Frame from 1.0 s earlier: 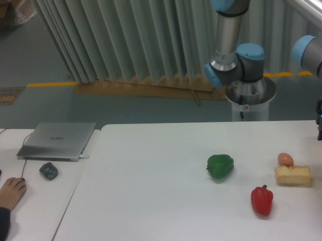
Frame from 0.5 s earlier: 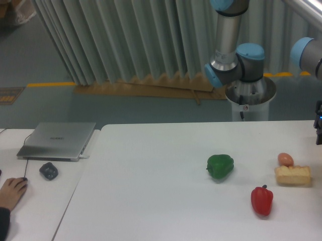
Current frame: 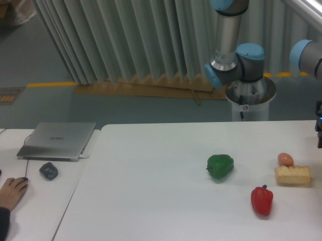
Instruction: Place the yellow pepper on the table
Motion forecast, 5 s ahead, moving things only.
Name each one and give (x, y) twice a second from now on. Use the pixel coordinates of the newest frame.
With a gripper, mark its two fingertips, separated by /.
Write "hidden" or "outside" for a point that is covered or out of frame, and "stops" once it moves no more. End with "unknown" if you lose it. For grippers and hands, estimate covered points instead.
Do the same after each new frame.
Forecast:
gripper: outside outside outside outside outside outside outside outside outside outside outside/(318, 154)

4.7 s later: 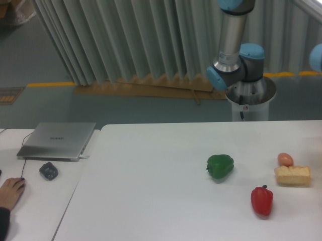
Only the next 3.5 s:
yellow bell pepper: hidden hidden hidden (296, 180) (292, 186) (289, 189) stops
gripper: outside (309, 169)/(300, 159) (291, 168)/(288, 155) (309, 183)/(302, 166) (312, 189)/(304, 168) (317, 178)/(306, 158) outside/(315, 141) outside

